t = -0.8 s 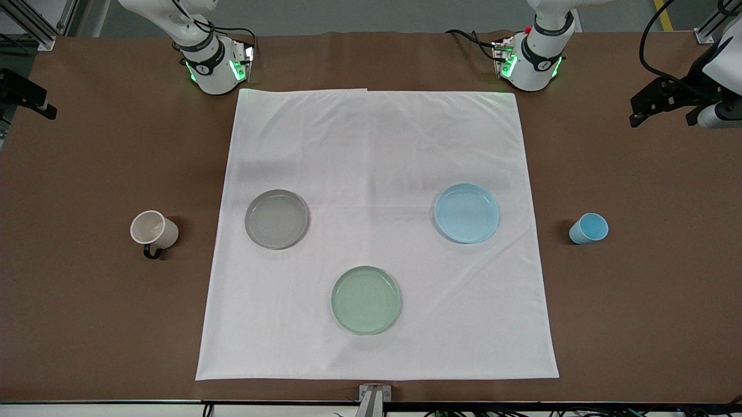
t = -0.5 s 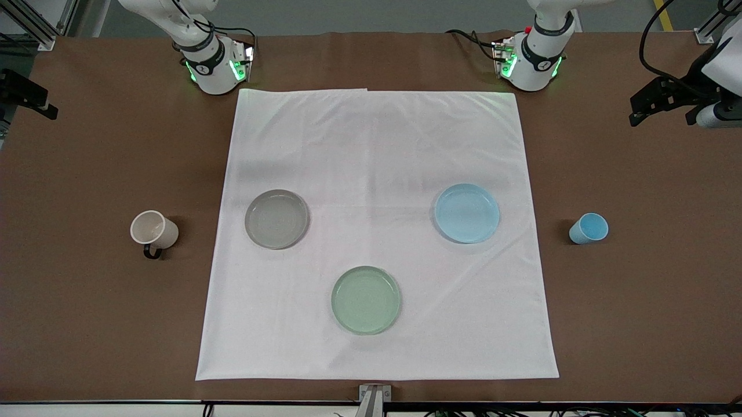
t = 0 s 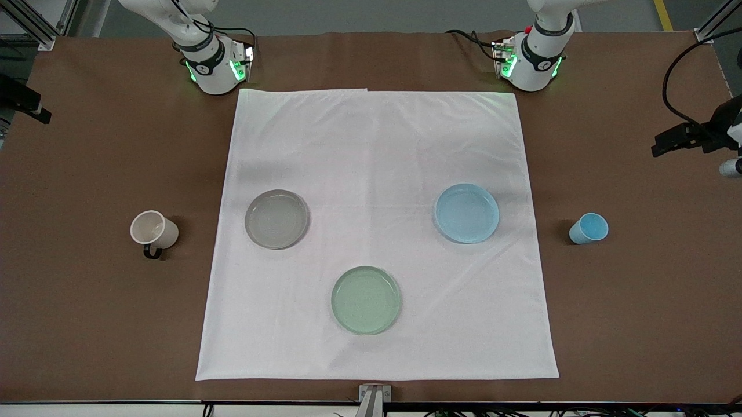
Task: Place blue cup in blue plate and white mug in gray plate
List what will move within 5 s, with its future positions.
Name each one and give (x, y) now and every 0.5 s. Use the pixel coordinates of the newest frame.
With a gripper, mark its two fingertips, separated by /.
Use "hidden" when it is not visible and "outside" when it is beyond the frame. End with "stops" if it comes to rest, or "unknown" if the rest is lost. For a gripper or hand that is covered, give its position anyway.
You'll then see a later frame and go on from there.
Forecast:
blue cup: (589, 228) (589, 228) (585, 227) (582, 227) (579, 226) (525, 217) (479, 208) (471, 207) stops
white mug with black handle: (154, 232) (154, 232) (154, 232) (154, 232) (154, 232) (158, 232) (197, 225) (239, 215) (267, 209) stops
robot's left gripper: (655, 153)/(701, 150) (616, 199)/(651, 195) (599, 215)/(620, 212) (594, 222)/(606, 220) (592, 224)/(593, 224) (537, 214)/(538, 214) (485, 203)/(486, 202) (477, 216)/(492, 210) (520, 231)/(556, 220) (601, 209)/(647, 198) (641, 149)/(691, 144)
robot's right gripper: outside/(49, 121) (35, 220)/(76, 223) (97, 256)/(130, 259) (130, 251)/(157, 253) (139, 249)/(161, 251) (149, 250)/(155, 251) (185, 247)/(191, 248) (243, 234)/(250, 234) (265, 228)/(271, 228) (266, 227)/(272, 227) (252, 232)/(277, 233)

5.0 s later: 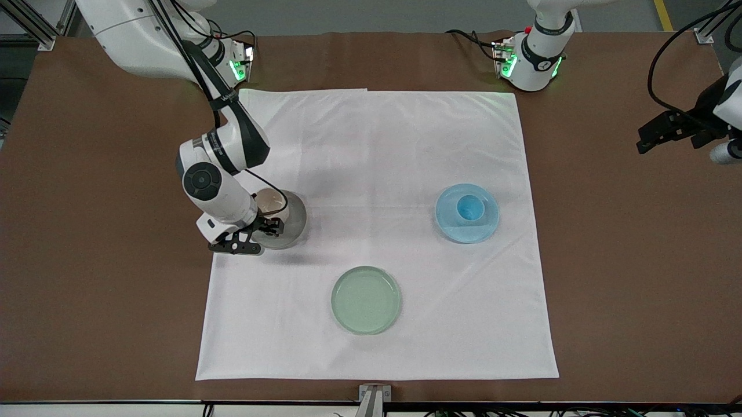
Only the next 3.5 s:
robot's left gripper: (641, 149)/(691, 144) (630, 132)/(679, 129) (626, 127)/(675, 125) (616, 126)/(665, 125) (617, 127)/(666, 125) stops
robot's right gripper: (252, 232)/(277, 233) (177, 242)/(212, 244) (87, 223)/(126, 222) (47, 191)/(92, 193) (25, 182)/(74, 184) (19, 176)/(69, 177) (30, 170)/(77, 171) (26, 152)/(73, 153)

